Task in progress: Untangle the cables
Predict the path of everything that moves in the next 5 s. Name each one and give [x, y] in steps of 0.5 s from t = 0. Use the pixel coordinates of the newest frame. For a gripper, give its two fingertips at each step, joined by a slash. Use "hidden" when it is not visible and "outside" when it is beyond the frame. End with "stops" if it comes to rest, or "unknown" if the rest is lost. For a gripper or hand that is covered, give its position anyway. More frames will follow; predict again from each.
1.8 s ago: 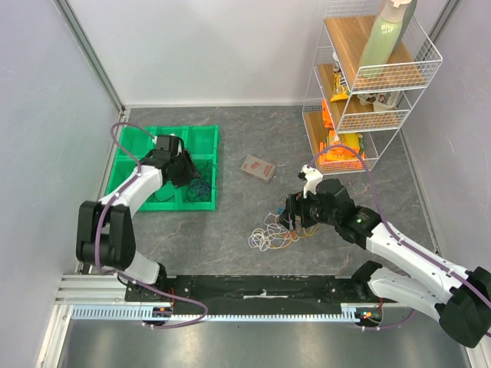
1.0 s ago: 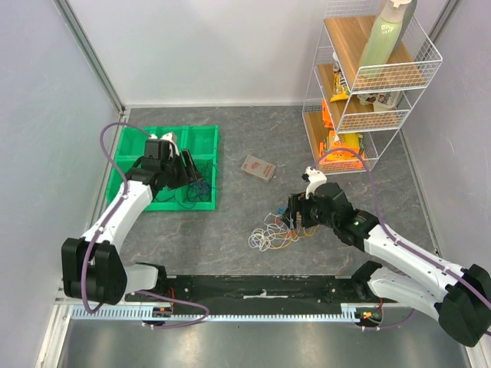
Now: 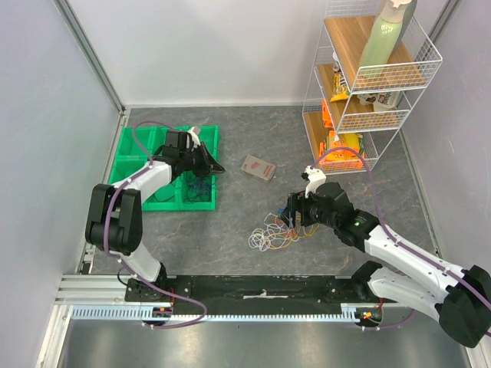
robot's left gripper: [224, 170]/[224, 170] [223, 168]/[223, 168] [230, 167]/[230, 167] [217, 166]/[217, 166] [201, 166]/[201, 166] [196, 175]/[207, 168] [165, 182]/[175, 172] [174, 180]/[175, 179] [179, 173]/[179, 173] [191, 183]/[191, 183] [185, 175]/[201, 168]

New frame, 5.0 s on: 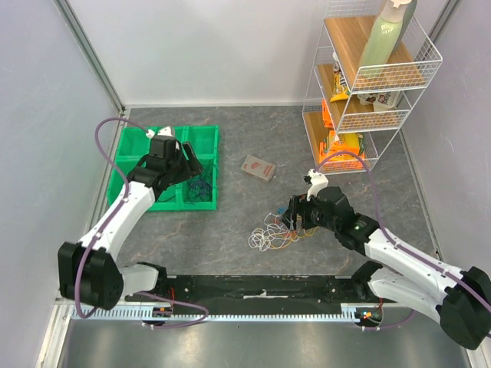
coiled white cable: [262, 238] [262, 238] [262, 238] [262, 238] [267, 213] [264, 191] [262, 189] [254, 188] [224, 176] [205, 167] [237, 189]
yellow cable: [293, 234] [293, 234] [293, 234] [293, 234] [294, 233] [296, 231] [299, 230] stops
robot's left gripper: [185, 175]/[202, 167] [219, 180]/[230, 178] [255, 230]/[263, 234] [261, 236]/[261, 236] [277, 202]/[277, 202] [268, 171]/[268, 171] [267, 169]/[267, 169] [265, 171]/[265, 171] [203, 144]/[203, 144] [144, 135]/[144, 135] [149, 134]/[149, 134]
robot's right gripper: [281, 218]/[299, 212] [284, 223]/[301, 219] [276, 230]/[288, 225] [274, 232]/[286, 227] [276, 227]/[289, 225] [278, 216]/[292, 208] [268, 208]/[278, 199] [272, 196]/[272, 196] [303, 199]/[303, 199] [320, 204]/[320, 204] [303, 206]/[303, 206]

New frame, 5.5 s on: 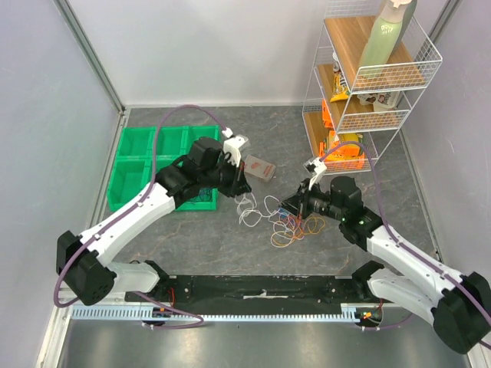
coiled white cable: [252, 210] [245, 218] [245, 222] [245, 224] [245, 225] [237, 214] [215, 170] [200, 139] [202, 146] stops
robot's left gripper: [251, 189]/[251, 189] [258, 203]/[258, 203] [253, 208]/[253, 208] [236, 213]/[253, 215] [234, 221]/[252, 221] [242, 214]/[242, 214] [207, 141]/[207, 141] [199, 127]/[199, 127] [198, 142]/[210, 133] [253, 218]/[266, 219] [270, 218]/[275, 218]
robot's right gripper: [278, 203]/[278, 203] [262, 209]/[262, 209] [260, 217]/[260, 217] [260, 222]/[260, 222] [260, 222]/[260, 222] [260, 217]/[269, 211] [273, 221]/[286, 213] [272, 219]/[285, 212] [272, 219]/[285, 212] [287, 212]/[300, 209] [295, 223]/[306, 222]

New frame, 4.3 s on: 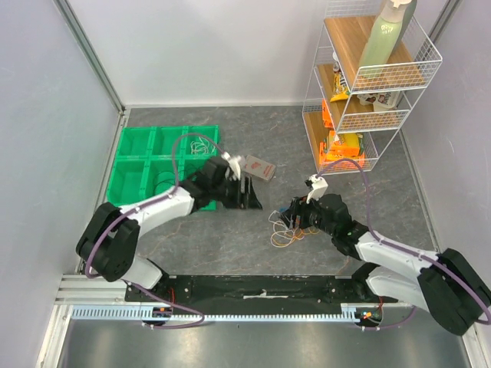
knotted white cable: [284, 226] [284, 226] [284, 226] [271, 183] [262, 179] [255, 177] [252, 175] [239, 161] [227, 151] [198, 144] [180, 127]
yellow cable: [295, 232] [296, 232] [296, 232] [284, 218] [273, 225] [264, 232] [263, 233] [263, 232] [267, 229] stops
orange cable: [295, 228] [296, 228] [296, 228] [291, 220] [280, 225] [272, 229] [272, 231] [273, 231] [278, 232] stops
light blue cable: [285, 215] [285, 215] [286, 215] [280, 211] [266, 212] [254, 212] [253, 212] [263, 213] [300, 220] [309, 211] [310, 219]
robot's left gripper: [247, 206]/[261, 206] [265, 219]/[274, 220] [274, 217]/[274, 217] [263, 164]/[263, 164] [238, 140]/[238, 140] [242, 142]/[242, 142] [238, 143]/[238, 143] [219, 128]/[219, 128] [191, 117]/[191, 117] [169, 95]/[169, 95] [137, 65]/[137, 65]
robot's right gripper: [280, 214]/[294, 210] [296, 219]/[306, 218] [294, 225]/[305, 225] [290, 219]/[305, 219] [289, 219]/[307, 219] [269, 210]/[281, 194] [254, 211]/[257, 204] [268, 200]/[268, 200] [314, 211]/[319, 211] [321, 209]/[329, 210] [317, 207]/[333, 209]

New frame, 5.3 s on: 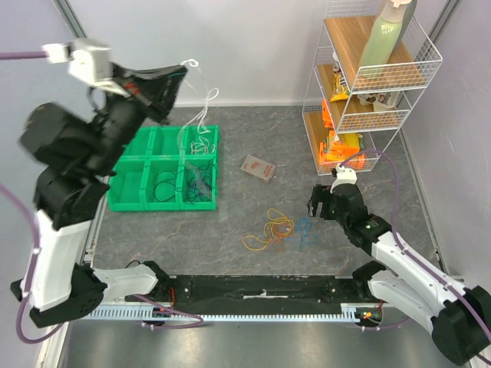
knotted white cable: [197, 127] [245, 145] [262, 171] [248, 193] [252, 192] [258, 187] [256, 194] [255, 192] [237, 199] [240, 200] [242, 198]
robot's left gripper: [187, 65]/[187, 65] [238, 113]/[238, 113] [256, 146]/[256, 146] [256, 145]/[256, 145] [232, 143]/[251, 152] [230, 168]/[242, 187] [247, 187]/[251, 202] [237, 188]/[237, 188] [239, 181]/[239, 181] [241, 171]/[241, 171] [246, 178]/[246, 178]
robot's right gripper: [310, 203]/[331, 203] [288, 177]/[306, 164] [259, 174]/[266, 152] [241, 175]/[250, 161] [245, 167]/[245, 167] [253, 162]/[253, 162] [251, 166]/[251, 166] [257, 167]/[257, 167] [247, 199]/[251, 199] [279, 198]/[298, 186] [244, 189]/[255, 167]

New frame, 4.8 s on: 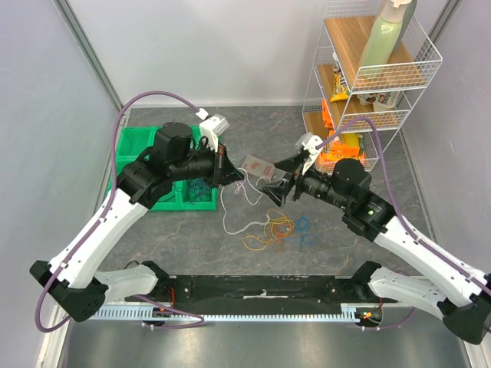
knotted white cable: [244, 198] [239, 199] [240, 197] [253, 190] [256, 192] [259, 191] [261, 188] [232, 166] [201, 140] stops
robot's left gripper: [244, 176]/[244, 176] [247, 177]/[247, 177] [247, 174]/[247, 174] [223, 165]/[239, 169] [238, 183]/[250, 191] [253, 184]/[264, 192] [262, 186]/[262, 186] [223, 157]/[223, 157] [197, 122]/[197, 122] [203, 136]/[203, 136] [199, 148]/[206, 143]
robot's right gripper: [259, 185]/[274, 164] [232, 207]/[239, 184] [228, 195]/[229, 193] [240, 192]/[240, 192] [248, 181]/[248, 181] [252, 177]/[252, 177] [256, 175]/[259, 177] [291, 180]/[311, 181] [300, 197]/[322, 195] [299, 198]/[321, 197] [293, 204]/[315, 201]

